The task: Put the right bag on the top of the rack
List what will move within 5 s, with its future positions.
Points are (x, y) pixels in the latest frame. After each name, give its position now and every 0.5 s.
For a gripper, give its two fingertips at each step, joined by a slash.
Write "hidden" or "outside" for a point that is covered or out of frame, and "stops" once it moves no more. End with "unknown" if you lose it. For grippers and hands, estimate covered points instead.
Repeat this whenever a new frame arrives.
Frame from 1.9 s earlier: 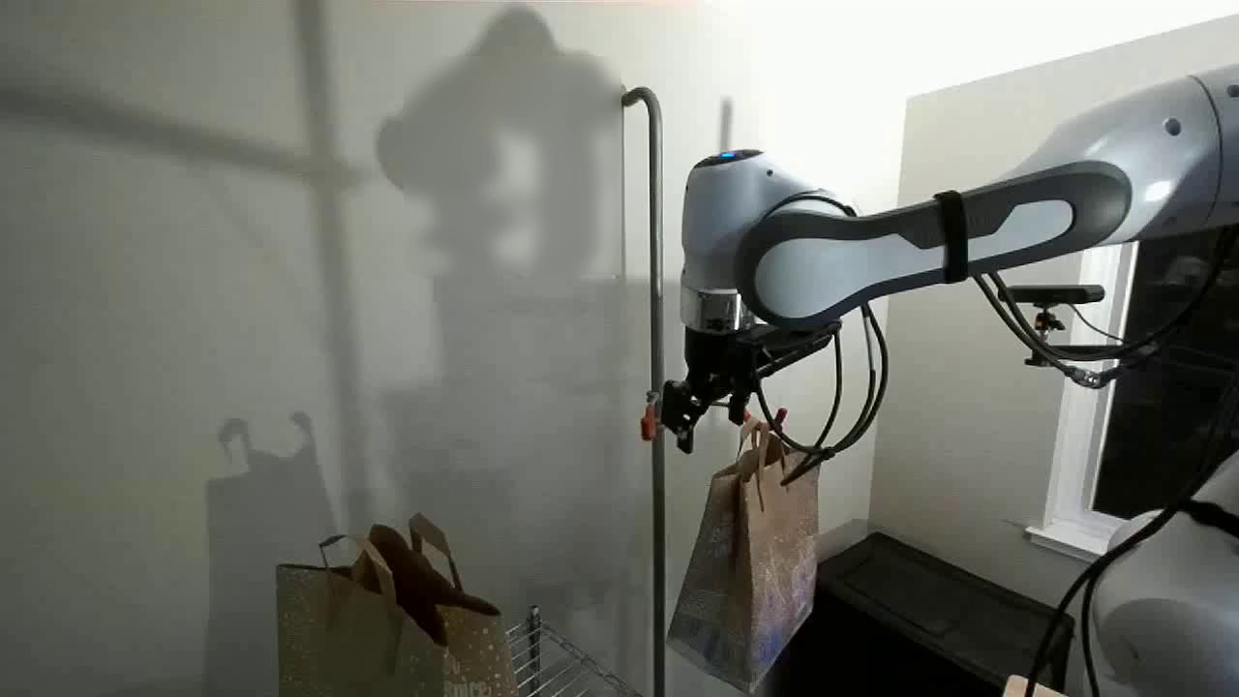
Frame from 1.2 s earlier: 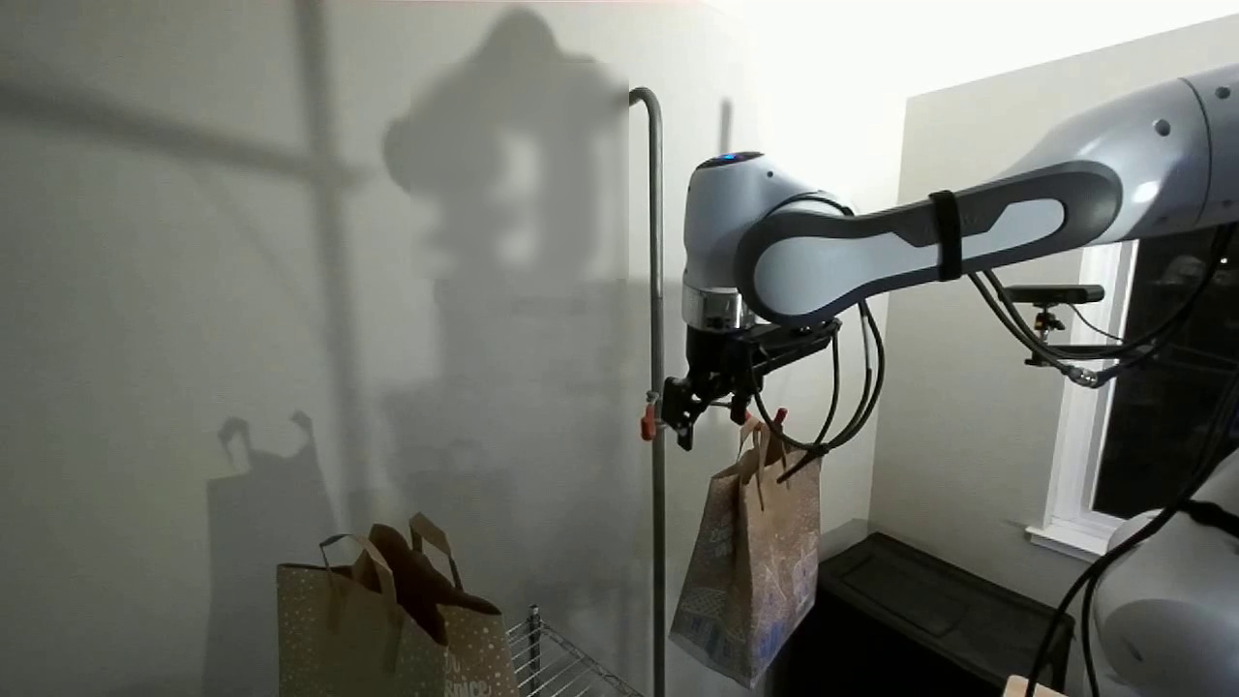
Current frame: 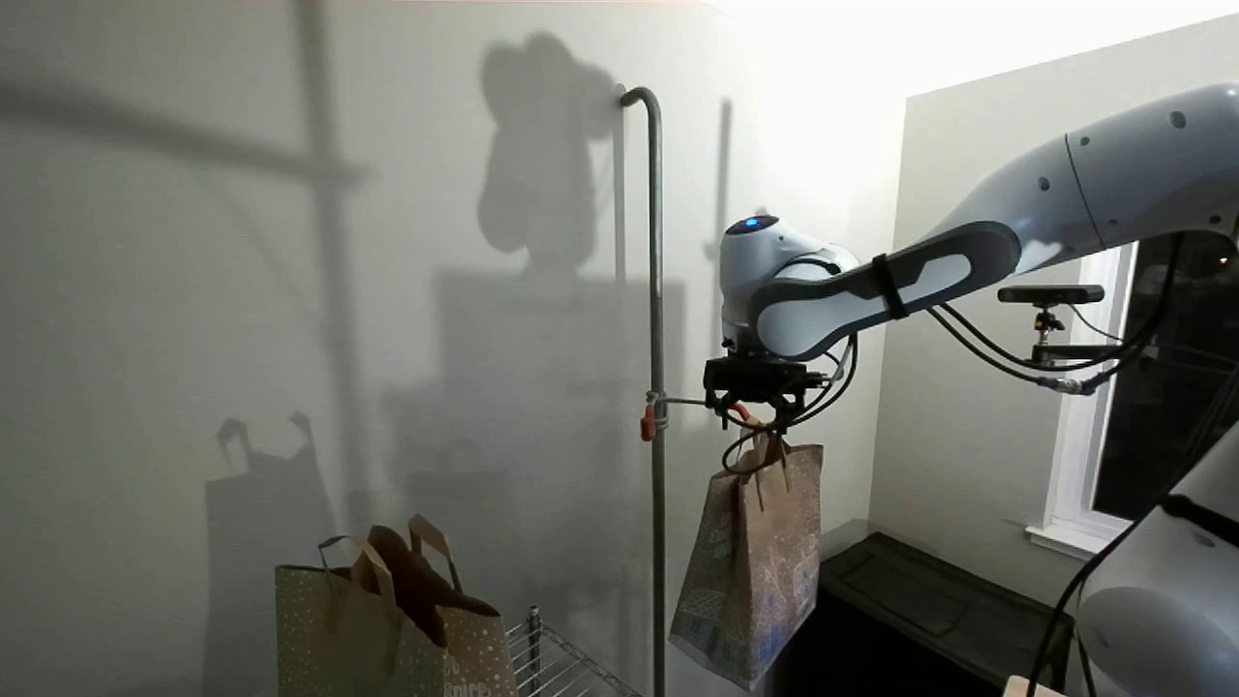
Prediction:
gripper: (780, 431)/(727, 426) (782, 431)/(729, 426) (760, 430)/(708, 423) (734, 428)/(689, 422) (744, 448)/(701, 445) (765, 454)/(723, 448) (772, 428)/(730, 419) (773, 427)/(731, 418) (772, 438)/(736, 430) (764, 437)/(747, 433) (755, 432)/(754, 432)

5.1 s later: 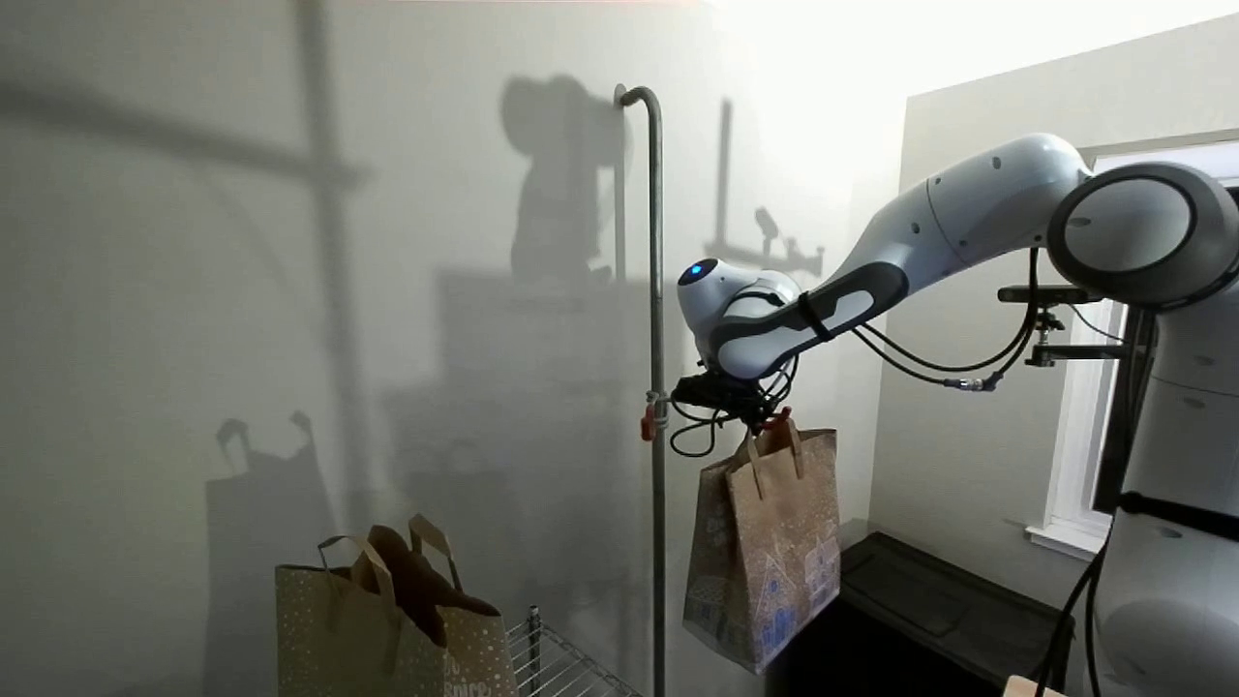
brown paper bag with printed houses: (765, 544) (765, 537) (792, 540) (794, 555) (791, 573) (773, 578) (690, 582) (666, 587) (626, 586) (589, 582) (565, 595)
gripper: (756, 432)/(755, 432) (772, 420)/(771, 420) (785, 414)/(785, 414) (809, 407)/(808, 407) (814, 449)/(813, 449) (782, 438)/(781, 438) (693, 432)/(691, 432) (648, 438)/(646, 438) (618, 436)/(617, 436) (587, 429)/(586, 430) (556, 429)/(555, 430)

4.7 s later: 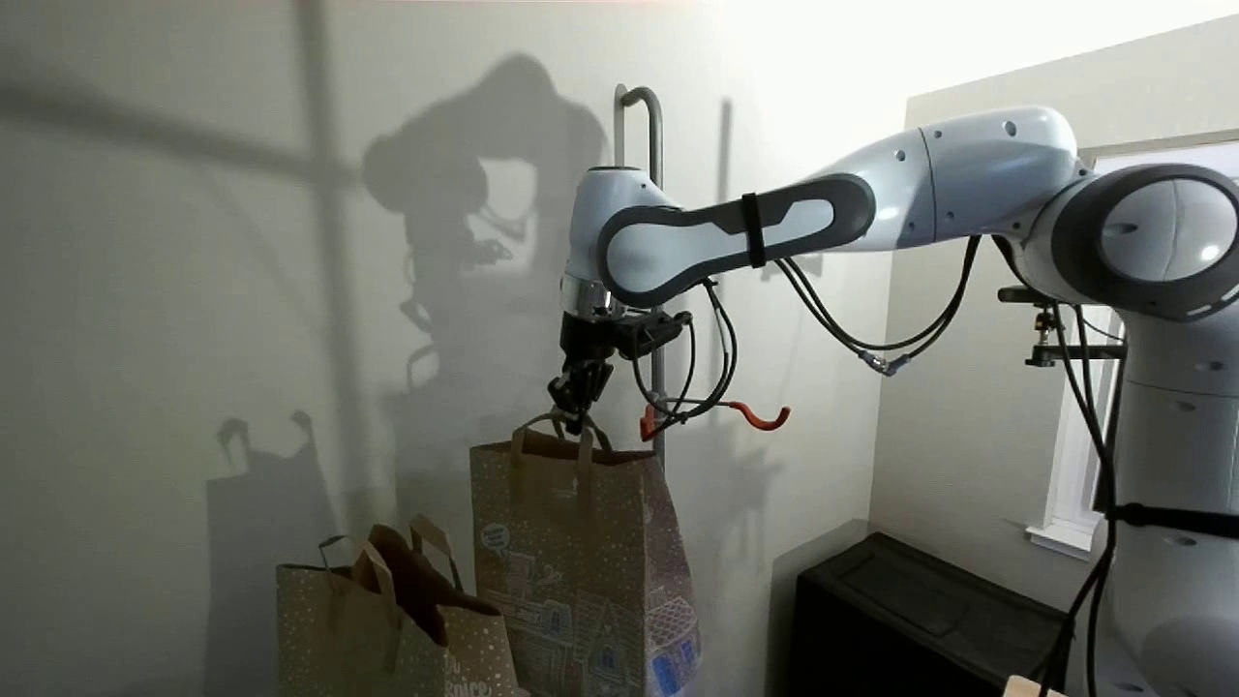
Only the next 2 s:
brown paper bag with printed houses: (579, 581) (558, 602) (541, 619) stops
gripper: (575, 431)/(574, 431) (550, 431)/(549, 432) (557, 437)/(540, 448) (573, 424)/(540, 442) (579, 416)/(544, 435)

